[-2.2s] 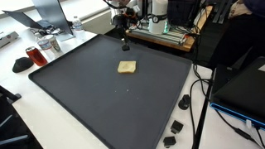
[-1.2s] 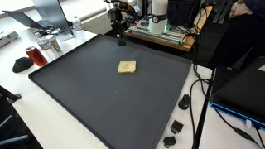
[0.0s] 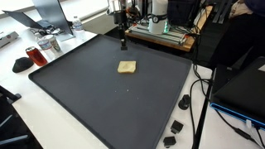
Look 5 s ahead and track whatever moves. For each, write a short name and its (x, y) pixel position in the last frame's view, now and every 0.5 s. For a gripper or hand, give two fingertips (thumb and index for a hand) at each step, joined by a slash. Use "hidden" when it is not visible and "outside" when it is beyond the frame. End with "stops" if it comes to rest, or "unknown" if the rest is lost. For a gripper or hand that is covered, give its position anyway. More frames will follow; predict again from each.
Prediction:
black plastic block: (124, 48) (126, 49) (125, 49) (125, 51) (130, 54) (131, 55) (131, 53) (132, 50) (133, 49) (128, 55) (122, 61)
gripper: (124, 46)/(124, 46) (125, 46)/(126, 47) (124, 46)/(125, 47) (125, 48)/(127, 49) (130, 52)/(132, 53) (131, 53)/(133, 54) (129, 50)/(131, 51) (134, 47)/(137, 48) (132, 45)/(135, 48) (127, 52)/(129, 54) (120, 58)/(123, 60)

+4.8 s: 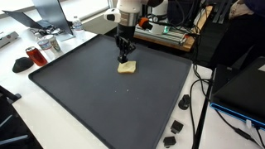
black plastic block: (122, 59) (122, 64) (121, 66) (120, 67) (120, 68) (120, 69) stops
human hand: outside (244, 2)/(238, 2) (243, 2)/(234, 3) (243, 3)/(232, 6) (245, 4)/(230, 13) (246, 5)/(230, 17) (246, 6)/(231, 17) outside outside outside outside
gripper: (122, 56)/(124, 58) (121, 61)/(123, 63) (119, 63)/(121, 65) (119, 64)/(121, 66) (118, 65)/(121, 67) (118, 67)/(120, 68) stops

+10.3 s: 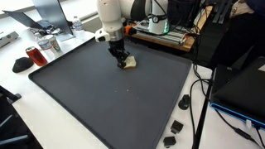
black plastic block: (121, 65) (121, 59) (121, 55) (122, 57) (123, 63) (123, 63) (122, 63) (120, 64) (118, 65) (121, 65) (113, 64)
gripper: (120, 62)/(122, 64) (120, 57)/(123, 58) (119, 51)/(120, 53) (120, 53)/(121, 56) (124, 60)/(123, 63) (124, 60)/(123, 64) (126, 54)/(125, 58) (124, 55)/(122, 58) (122, 56)/(120, 59) (125, 55)/(123, 58) (120, 54)/(117, 57)

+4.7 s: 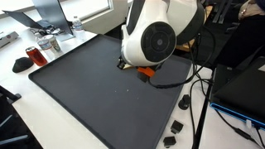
black plastic block: (121, 65) (108, 63) (99, 56) (101, 53) (101, 55) (105, 52) (106, 52) (108, 54) (111, 62) (111, 68) (112, 69)
gripper: (125, 55)/(123, 58) (115, 54)/(113, 57) (107, 51)/(105, 54) (100, 49)/(99, 52) (100, 51)/(100, 54) (103, 48)/(104, 51) (104, 49)/(105, 51) (106, 51)/(108, 53) (109, 61)/(111, 61) (109, 66)/(111, 66) (109, 68)/(111, 67)

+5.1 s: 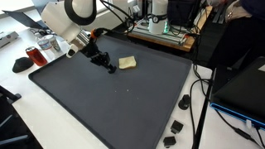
black plastic block: (112, 70) (112, 71) (112, 70) (112, 70) (113, 69) (115, 67) (117, 65) (116, 64) (117, 61) (113, 51) (122, 47)
gripper: (109, 68)/(111, 68) (110, 69)/(112, 68) (110, 69)/(112, 68) (110, 69)/(112, 67) (110, 68)/(112, 66) (114, 66)/(116, 64) (116, 64)/(118, 63) (116, 63)/(118, 62) (118, 60)/(119, 59) (114, 50)/(114, 50) (118, 41)/(119, 42)

